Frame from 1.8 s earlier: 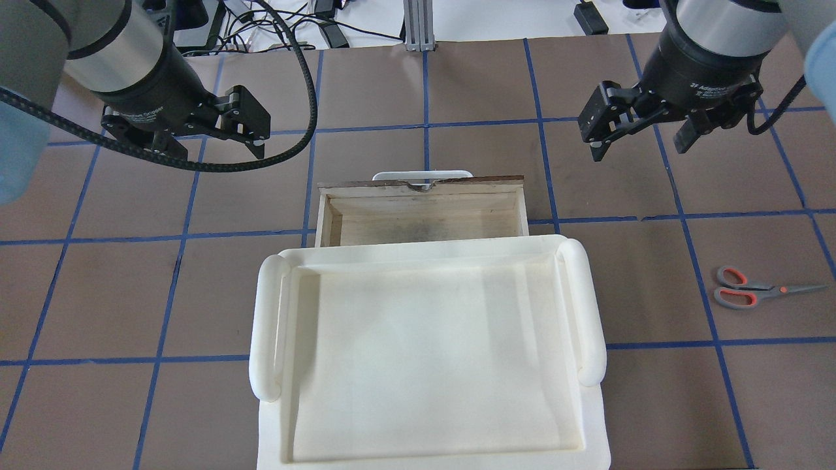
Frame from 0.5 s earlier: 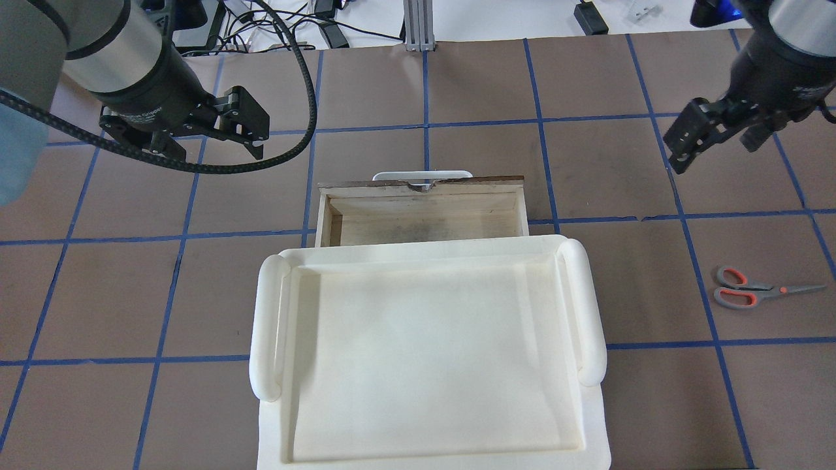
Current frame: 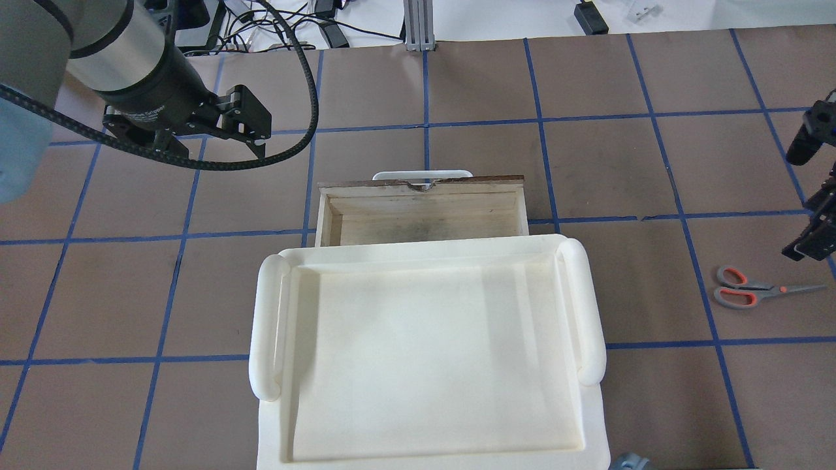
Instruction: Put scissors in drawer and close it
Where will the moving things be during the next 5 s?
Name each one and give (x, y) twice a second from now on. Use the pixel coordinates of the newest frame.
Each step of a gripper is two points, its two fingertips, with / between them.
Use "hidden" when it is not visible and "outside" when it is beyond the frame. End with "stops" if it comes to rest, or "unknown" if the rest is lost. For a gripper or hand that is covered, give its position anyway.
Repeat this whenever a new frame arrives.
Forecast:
grey and orange scissors: (762, 289) (762, 289) (762, 289) (762, 289) (762, 289) (762, 289) (768, 292) (782, 282) (811, 230) (830, 188) (703, 168)
robot's right gripper: (817, 250)/outside (834, 290)/(831, 239) (827, 307)/(810, 258) (819, 313)/(801, 264) (809, 311)/(791, 266) (806, 304)/(794, 274) (805, 296)/(798, 280) (823, 286)/(816, 270) outside outside (749, 155)/(742, 137)

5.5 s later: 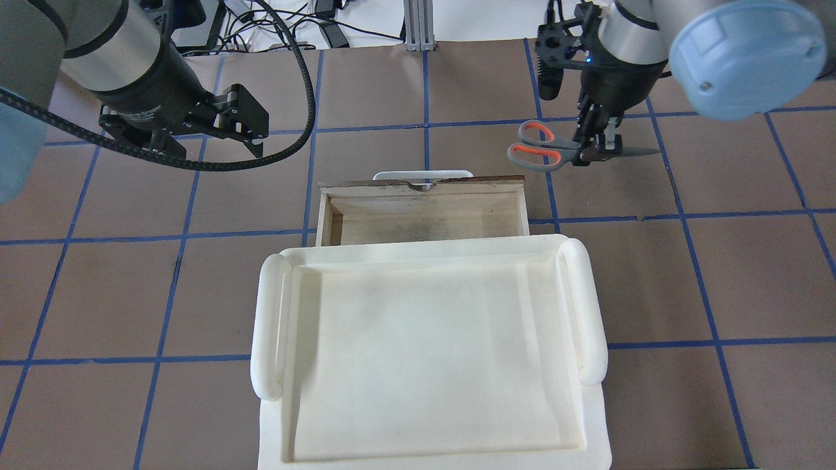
grey and orange scissors: (575, 149) (467, 176) (411, 200) (402, 217) (406, 231) (410, 240) stops
robot's left gripper: (188, 159)/(259, 152) (188, 159)/(259, 152) (188, 159)/(259, 152) (189, 159)/(259, 152) (189, 159)/(260, 152) (188, 159)/(258, 153) (192, 150)/(261, 141) (216, 157)/(280, 134) (253, 172)/(309, 138) (320, 179)/(364, 139) (369, 201)/(404, 159)
robot's right gripper: (597, 158)/(596, 140) (469, 183)/(470, 165) (425, 208)/(426, 191) (420, 226)/(420, 209) (429, 228)/(430, 188) (497, 184)/(512, 128) (573, 151)/(619, 101) (584, 144)/(655, 114) (583, 139)/(664, 125) (574, 132)/(655, 128) (567, 116)/(647, 113)

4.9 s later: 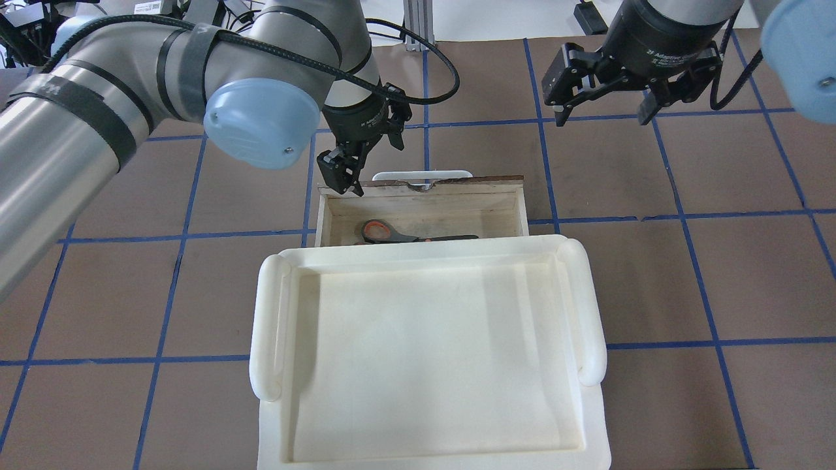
grey and orange scissors: (410, 240) (410, 240) (410, 240) (410, 240) (410, 240) (410, 240) (410, 240) (410, 240) (409, 242) (406, 249) (403, 256)
robot's left gripper: (366, 197)/(402, 155) (383, 208)/(412, 164) (413, 223)/(430, 176) (426, 237)/(427, 190) (388, 223)/(406, 177) (342, 191)/(392, 169) (370, 158)/(423, 150) (380, 163)/(430, 157) (387, 172)/(436, 166) (385, 177)/(436, 171) (380, 184)/(431, 178)
robot's right gripper: (567, 116)/(646, 113) (574, 116)/(655, 114) (577, 119)/(659, 117) (578, 123)/(661, 120) (580, 125)/(664, 123) (584, 138)/(669, 135) stops

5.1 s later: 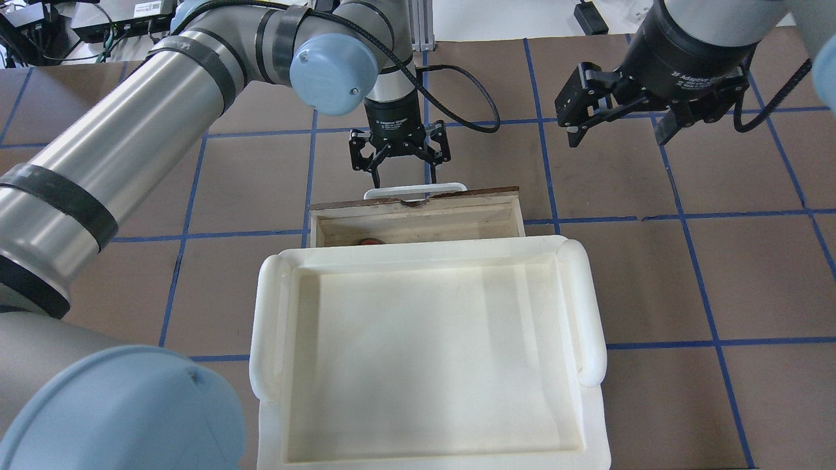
wooden drawer with white handle: (417, 230) (417, 232) (418, 238) (418, 249) (418, 255) (418, 260) (418, 265) (418, 270) stops
robot's left gripper: (380, 185)/(431, 180) (378, 195)/(432, 190) (378, 205)/(432, 201) (375, 217)/(430, 214) (370, 230)/(427, 227) (368, 240)/(426, 237) (376, 236)/(435, 229) (377, 241)/(434, 234) (370, 251)/(427, 247) (366, 256)/(424, 253) (359, 237)/(418, 232)

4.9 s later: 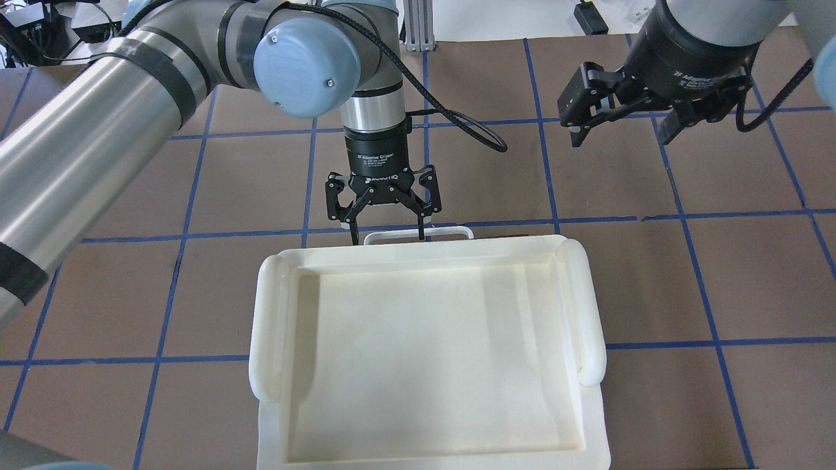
robot's left gripper: (359, 242)/(418, 237) (344, 224)/(403, 222) (321, 221)/(380, 222) (320, 226)/(377, 228) (326, 231)/(381, 232) (331, 236)/(387, 236) (328, 244)/(385, 245) (324, 259)/(382, 259) (315, 276)/(375, 275) (304, 249)/(365, 247) (253, 172)/(319, 167)

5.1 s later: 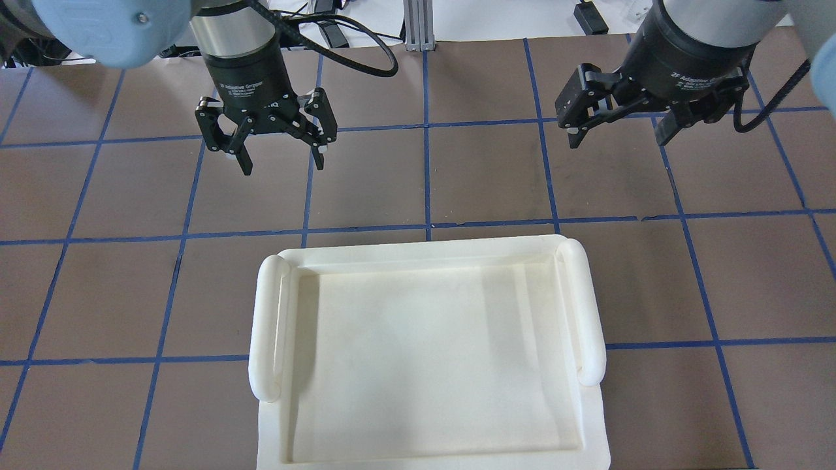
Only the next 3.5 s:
robot's left gripper: (247, 166)/(314, 161) (205, 159)/(280, 155) (178, 162)/(255, 154) (177, 158)/(250, 147) (182, 147)/(253, 135) (182, 156)/(253, 144) (181, 167)/(253, 155) (188, 178)/(259, 166)

